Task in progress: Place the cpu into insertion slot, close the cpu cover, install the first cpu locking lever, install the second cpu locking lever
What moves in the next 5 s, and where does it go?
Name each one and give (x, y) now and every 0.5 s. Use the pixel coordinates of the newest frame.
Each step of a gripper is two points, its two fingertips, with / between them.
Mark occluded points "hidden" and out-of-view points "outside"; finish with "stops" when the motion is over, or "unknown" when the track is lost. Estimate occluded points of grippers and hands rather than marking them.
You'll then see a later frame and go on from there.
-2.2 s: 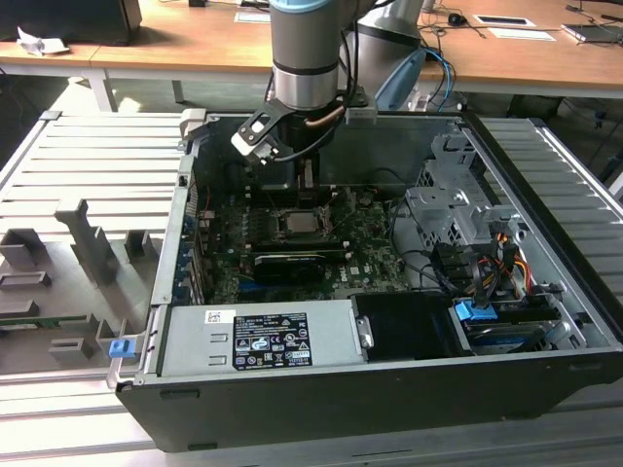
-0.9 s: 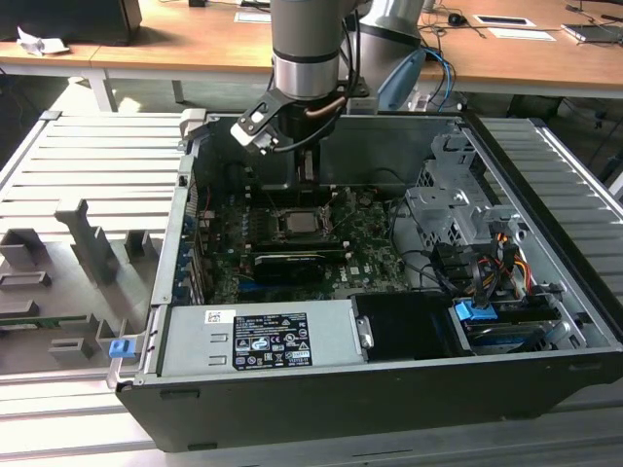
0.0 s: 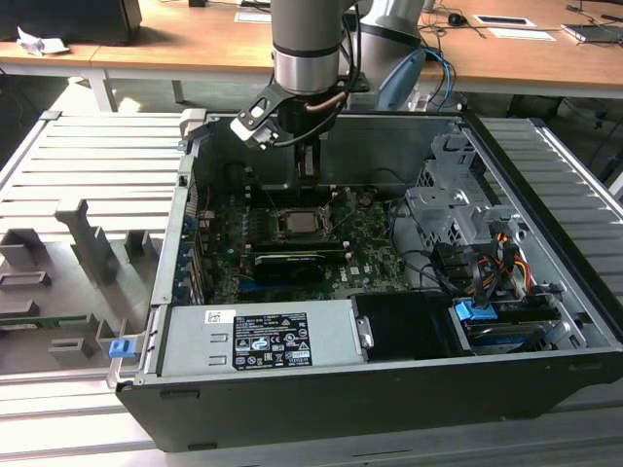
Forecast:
gripper: (306, 200)/(306, 200) (307, 199)/(307, 198) (309, 197)/(309, 197) (309, 192)/(309, 192) (309, 191)/(309, 191) (310, 189)/(310, 189) (313, 186)/(313, 186) (315, 187)/(315, 186) (318, 187)/(318, 186) (324, 186)/(324, 186) (329, 186)/(329, 186)

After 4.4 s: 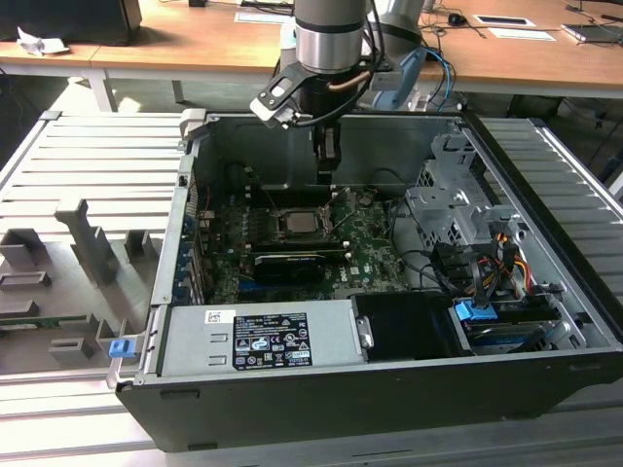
gripper: (323, 186)/(323, 186) (328, 186)/(328, 186) (332, 186)/(332, 186) (337, 186)/(337, 186) (340, 186)/(339, 186) (344, 186)/(344, 186) (348, 186)/(348, 186) (350, 186)/(350, 186) (353, 186)/(353, 186) (356, 186)/(356, 186) (360, 186)/(360, 186)

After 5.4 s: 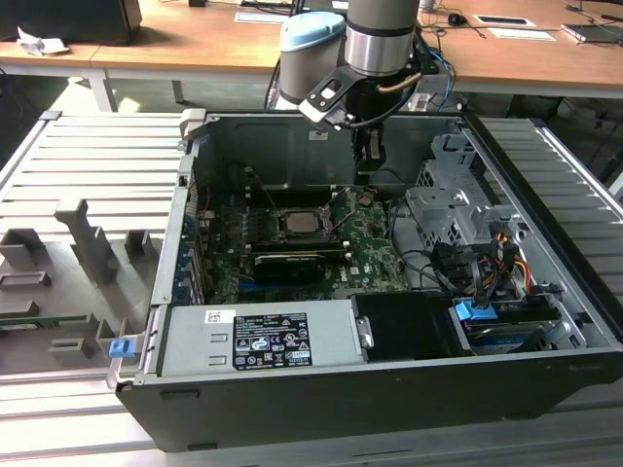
gripper: (361, 186)/(361, 186) (361, 187)/(361, 187) (361, 188)/(361, 188) (362, 188)/(362, 188) (363, 188)/(363, 188) (364, 189)/(363, 188) (364, 191)/(364, 191) (366, 196)/(366, 195) (365, 201)/(365, 200) (365, 202)/(365, 202) (360, 202)/(360, 202)

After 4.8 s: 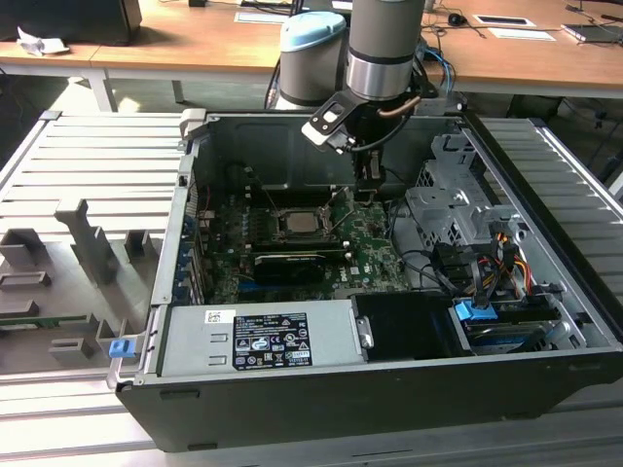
metal CPU socket cover: (339, 208) (338, 207) (335, 206) (332, 205) (331, 205) stops
gripper: (362, 202)/(362, 202) (357, 202)/(357, 202) (352, 203)/(352, 202) (350, 203)/(350, 202) (348, 203)/(348, 202) (347, 203)/(347, 202) (344, 203)/(344, 202) stops

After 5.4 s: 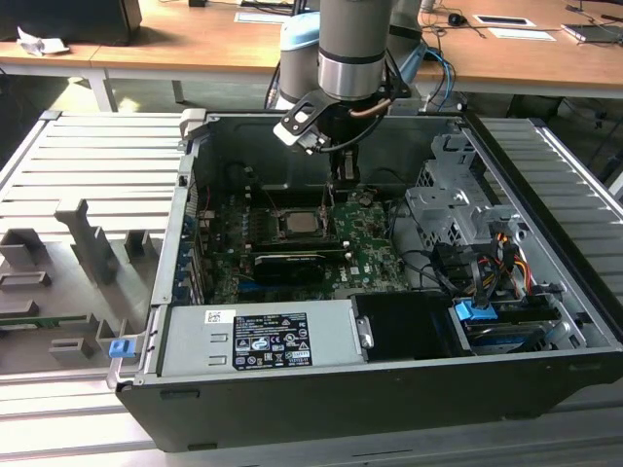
metal CPU socket cover: (326, 204) (319, 208) (311, 213) (305, 217) (302, 222) stops

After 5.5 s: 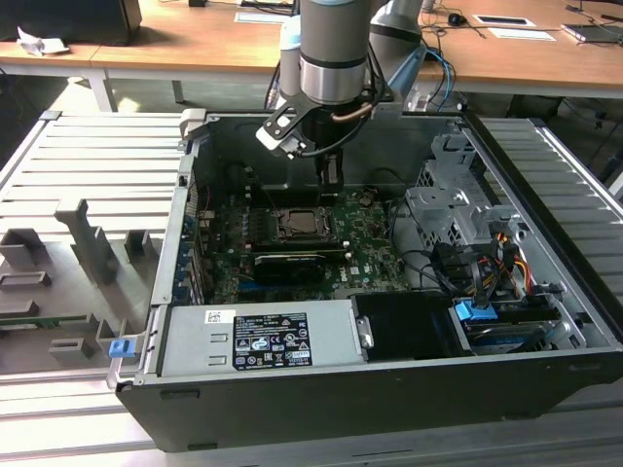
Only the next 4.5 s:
gripper: (326, 207)/(326, 206) (321, 210)/(321, 210) (312, 212)/(312, 212) (308, 212)/(308, 212) (305, 212)/(305, 212) (301, 213)/(301, 212) (296, 213)/(296, 213) (296, 199)/(296, 199) stops

